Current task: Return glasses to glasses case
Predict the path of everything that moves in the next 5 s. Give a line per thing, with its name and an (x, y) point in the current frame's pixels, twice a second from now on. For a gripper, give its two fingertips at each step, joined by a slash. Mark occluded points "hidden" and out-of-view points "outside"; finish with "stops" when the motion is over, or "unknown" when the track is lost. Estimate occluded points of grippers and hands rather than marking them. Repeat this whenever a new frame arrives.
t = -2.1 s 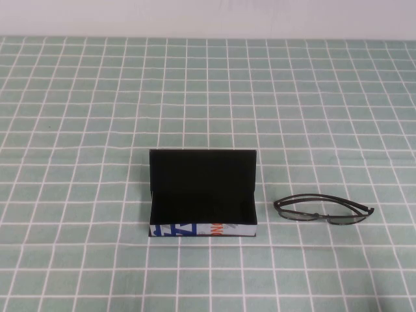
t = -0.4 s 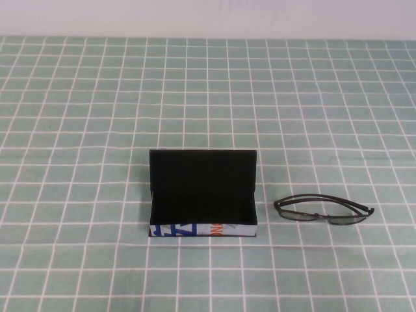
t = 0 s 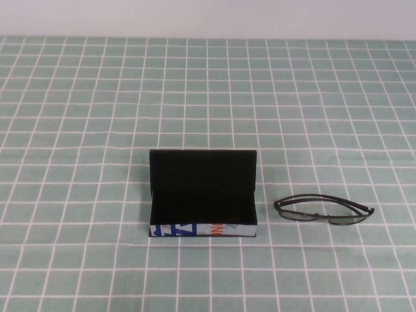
black-framed glasses: (323, 209) (323, 209) (323, 209) (323, 209) (323, 209) (323, 209) (323, 209) (324, 208) (325, 208) (324, 203) (307, 184)
robot's right gripper: outside outside outside (353, 167)/(353, 167) (313, 192)/(315, 171) (313, 216)/(315, 173) (318, 223)/(319, 183) (323, 223)/(326, 187) (324, 216)/(325, 200) (324, 214)/(325, 199) (315, 196)/(317, 180)

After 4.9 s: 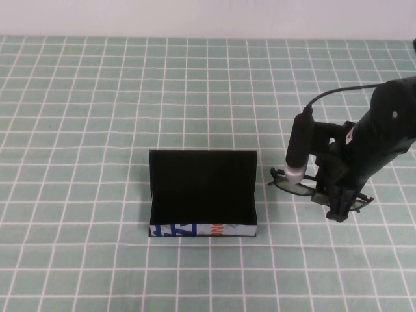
black-framed glasses: (320, 190) (251, 156) (207, 197) (205, 203) (203, 210) (203, 210) (203, 211) (203, 212) (204, 212) (205, 208) (205, 205)
robot's right gripper: (318, 199)/(321, 184) (250, 166)/(254, 149) (205, 201)/(206, 184) (203, 206)/(202, 190) (203, 212)/(202, 194) (201, 214)/(201, 188) (200, 197)/(201, 171) (192, 203)/(193, 197) (201, 221)/(201, 221) (212, 216)/(212, 216) (220, 198)/(220, 198)

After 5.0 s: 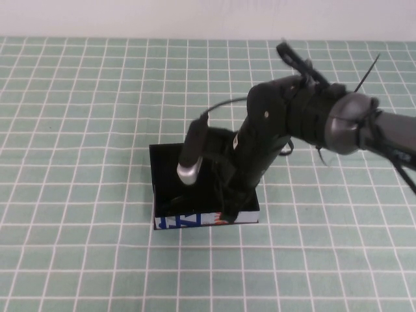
robot's left gripper: outside outside outside outside outside outside outside (84, 162)/(84, 162) (173, 213)/(173, 213) (190, 235)/(190, 235) (205, 226)/(205, 226)
robot's right gripper: (220, 198)/(220, 198) (218, 191)/(218, 191) (218, 209)/(218, 209) (210, 167)/(210, 167) (222, 123)/(222, 123) (231, 118)/(231, 118) (245, 92)/(245, 92) (250, 105)/(250, 105) (241, 123)/(241, 123) (222, 119)/(222, 119) (218, 156)/(218, 156)

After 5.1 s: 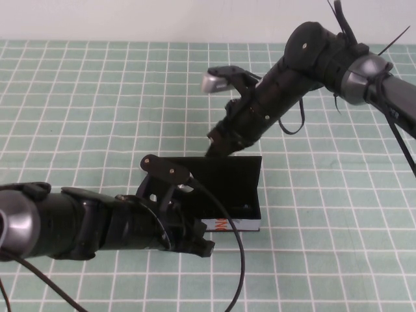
black glasses case with printed front: (207, 194) (206, 195) (206, 199) (206, 202) stops
robot's left gripper: (202, 226)/(202, 226) (203, 213)/(203, 213) (206, 219)/(206, 219) (216, 222)/(216, 222) (186, 144)/(186, 144) (62, 180)/(62, 180) (61, 201)/(61, 201) (62, 200)/(62, 200) (62, 200)/(62, 200) outside outside
robot's right gripper: (211, 154)/(211, 154) (187, 159)/(187, 159) (198, 189)/(198, 189) (198, 183)/(198, 183) (256, 57)/(256, 57) outside outside outside stops

